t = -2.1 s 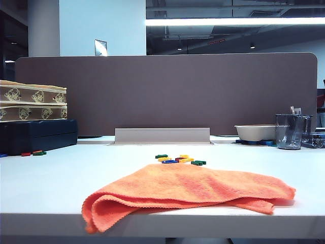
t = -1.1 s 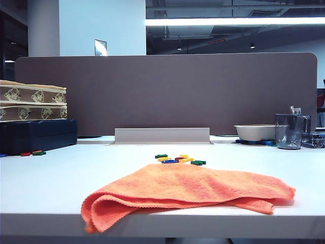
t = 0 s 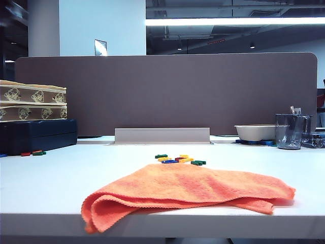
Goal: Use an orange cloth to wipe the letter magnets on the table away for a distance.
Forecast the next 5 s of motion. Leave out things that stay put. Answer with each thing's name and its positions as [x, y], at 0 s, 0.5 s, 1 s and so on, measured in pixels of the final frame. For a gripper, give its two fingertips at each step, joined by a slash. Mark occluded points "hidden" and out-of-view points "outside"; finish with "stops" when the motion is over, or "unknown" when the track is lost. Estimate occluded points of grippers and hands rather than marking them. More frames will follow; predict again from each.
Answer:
orange cloth: [182, 193] [182, 193] [182, 193] [182, 193] [181, 193] [180, 192] [193, 178] [238, 141] [207, 153] [162, 157] [123, 153]
yellow letter magnet: [165, 159] [165, 159] [165, 159] [165, 159] [165, 159] hidden hidden [165, 159] [152, 159] [126, 158] [88, 156]
red letter magnet: hidden hidden hidden hidden hidden hidden hidden [172, 166] [157, 165] [128, 162] [89, 160]
robot's left gripper: [9, 19]/[23, 14] [77, 55]/[91, 53] [138, 95]/[157, 96] [176, 122]/[199, 125] [194, 157]/[219, 162] [187, 176]/[217, 188] [211, 178]/[214, 179] [249, 127]/[252, 128] [212, 152]/[215, 153] [169, 151]/[171, 152] [128, 150]/[130, 150]

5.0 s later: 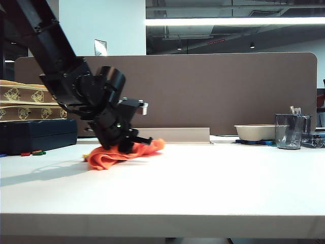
orange cloth: [123, 153] [84, 151] [68, 139] [82, 98] [115, 63] [155, 43] [143, 47] [113, 110] [115, 157] [124, 187] [121, 196]
yellow letter magnet: [89, 156] [46, 156] [24, 157] stops
red letter magnet: [90, 160] [49, 159] [26, 159] stops
robot's left gripper: [129, 150]/[131, 150] [86, 148]/[88, 149] [68, 130]/[71, 131] [79, 90]/[81, 90] [122, 57]/[124, 57] [173, 27]/[176, 26] [157, 42]/[160, 41] [140, 102]/[143, 102] [135, 133]/[142, 133] [137, 128]/[150, 128] [123, 47]/[137, 42]

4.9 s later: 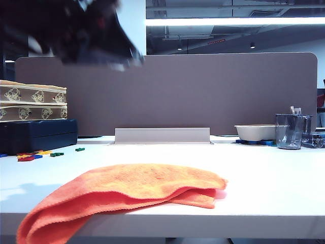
robot's left gripper: [129, 65]/[142, 62] [93, 21]/[107, 15] [79, 23]/[92, 16] [43, 50]/[56, 46] [17, 85]/[30, 84] [2, 101]/[17, 101] outside/[5, 101] outside outside outside outside

